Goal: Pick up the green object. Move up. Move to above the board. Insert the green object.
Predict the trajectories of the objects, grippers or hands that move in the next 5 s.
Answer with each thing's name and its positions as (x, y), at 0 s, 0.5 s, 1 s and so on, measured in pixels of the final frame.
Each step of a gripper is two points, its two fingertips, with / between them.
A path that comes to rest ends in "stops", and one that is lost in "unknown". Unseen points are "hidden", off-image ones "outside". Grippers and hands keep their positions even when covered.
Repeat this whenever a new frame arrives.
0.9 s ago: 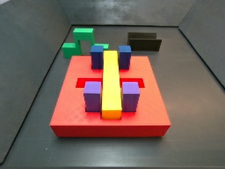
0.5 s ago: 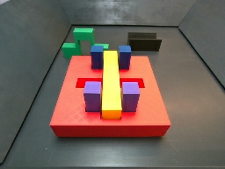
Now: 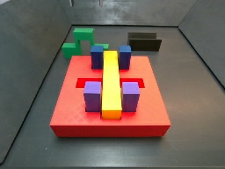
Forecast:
green arch-shaped block: (85, 44) (85, 44) (85, 44) (85, 44) (85, 44) (85, 44) (85, 43) (84, 43) (83, 42) (83, 41) (83, 35)
gripper: (101, 5)/(74, 5) (97, 19)/(71, 18) (96, 25)/(70, 24) (98, 27)/(72, 26) (97, 29)/(71, 28) (96, 35)/(71, 33) (95, 41)/(72, 39) (89, 40)/(78, 39) (89, 39)/(78, 39) (88, 38)/(77, 38) (89, 34)/(78, 34)

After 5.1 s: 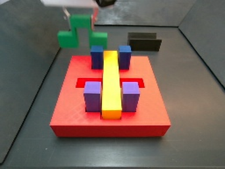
green arch-shaped block: (82, 32) (76, 1) hidden hidden (108, 0) (113, 14) (116, 39) (116, 50) (115, 51) (111, 56) (113, 61)
gripper: (87, 29)/(76, 28) outside outside outside outside (128, 4)/(107, 4) (133, 43)/(115, 42) (126, 44)/(108, 44) (124, 46)/(105, 46) (121, 51)/(103, 51) (121, 56)/(104, 56)

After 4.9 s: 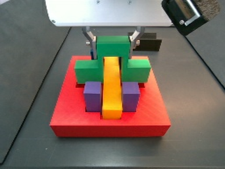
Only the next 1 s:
green arch-shaped block: (113, 61) (112, 65) (110, 68)
gripper: (121, 56)/(104, 56) (119, 60)/(102, 60) (118, 65)/(102, 65)

